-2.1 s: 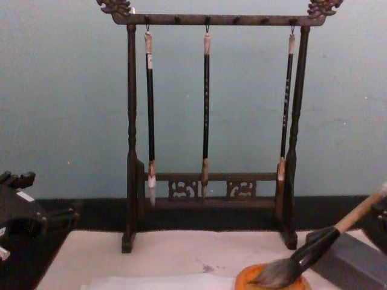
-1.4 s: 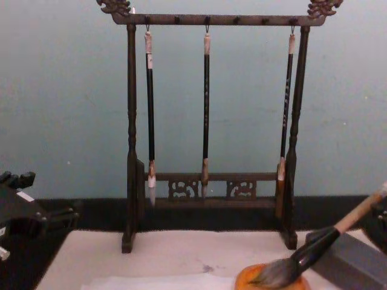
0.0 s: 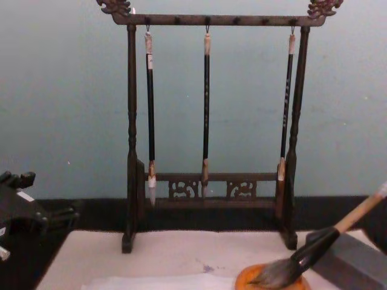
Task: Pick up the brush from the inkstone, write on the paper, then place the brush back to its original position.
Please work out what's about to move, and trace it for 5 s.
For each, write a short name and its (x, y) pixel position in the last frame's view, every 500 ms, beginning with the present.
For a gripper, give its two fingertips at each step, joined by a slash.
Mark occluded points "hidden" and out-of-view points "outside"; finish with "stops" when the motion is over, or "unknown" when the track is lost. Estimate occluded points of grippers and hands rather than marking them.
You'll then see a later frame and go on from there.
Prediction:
large calligraphy brush with wooden handle: (320, 245) (320, 245) (320, 245) (320, 245) (320, 244) (320, 242) (318, 234) (318, 225) (318, 216) (294, 183) (269, 170)
right gripper: outside outside (368, 170)/(386, 196) (368, 171)/(386, 197) (368, 176)/(386, 197) (372, 185)/(382, 194) (373, 185)/(380, 190) (373, 172)/(380, 179) (371, 158)/(377, 164) (326, 112)/(333, 115) (279, 96)/(285, 96)

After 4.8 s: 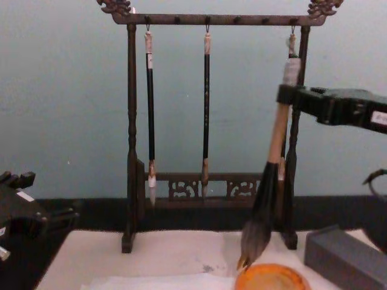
large calligraphy brush with wooden handle: (270, 170) (266, 171) (266, 170) (239, 160) (203, 203) (188, 233) (209, 234) (219, 218) (201, 207) (209, 213) (217, 219)
right gripper: (282, 94)/(288, 95) (273, 98)/(279, 98) (273, 98)/(280, 97) (244, 83)/(251, 83) (201, 125)/(209, 123) (185, 157)/(193, 153) (208, 162)/(216, 158) (220, 147)/(227, 144) (202, 131)/(210, 128) (210, 139)/(218, 136) (218, 147)/(226, 144)

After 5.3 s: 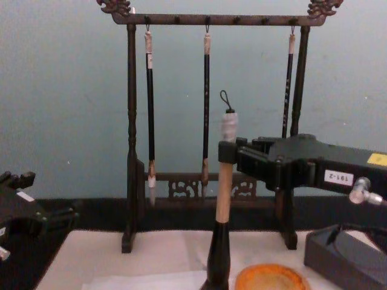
large calligraphy brush with wooden handle: (222, 222) (207, 215) (193, 208) (170, 217) (178, 223) (199, 202) (275, 155) (292, 144) (299, 159) (307, 178) (313, 198)
right gripper: (223, 152)/(230, 149) (210, 142)/(217, 139) (197, 132)/(204, 129) (172, 139)/(180, 136) (179, 145)/(187, 142) (203, 127)/(211, 125) (283, 82)/(289, 81) (301, 72)/(308, 72) (321, 87)/(328, 89) (346, 107)/(354, 111) (365, 128)/(373, 134)

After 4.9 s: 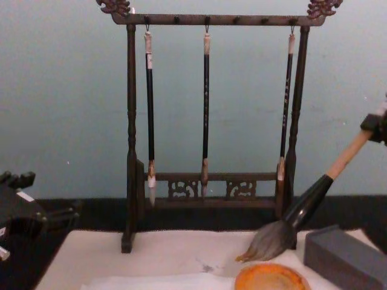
large calligraphy brush with wooden handle: (313, 193) (313, 214) (313, 235) (311, 242) (315, 243) (317, 243) (318, 243) (320, 247) stops
right gripper: (366, 123)/(374, 128) (364, 150)/(372, 156) (362, 178)/(370, 184) (362, 189)/(370, 193) (365, 190)/(373, 195) (367, 189)/(378, 196) (367, 188)/(382, 197) (363, 179)/(386, 203) (370, 175)/(386, 203) (381, 173)/(386, 203) outside

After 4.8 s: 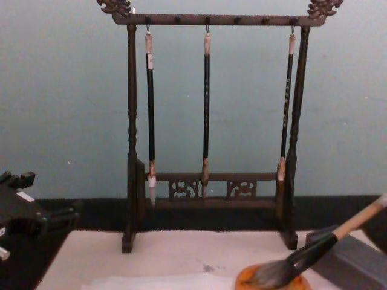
right gripper: outside (368, 126)/(386, 124) (346, 193)/(386, 195) stops

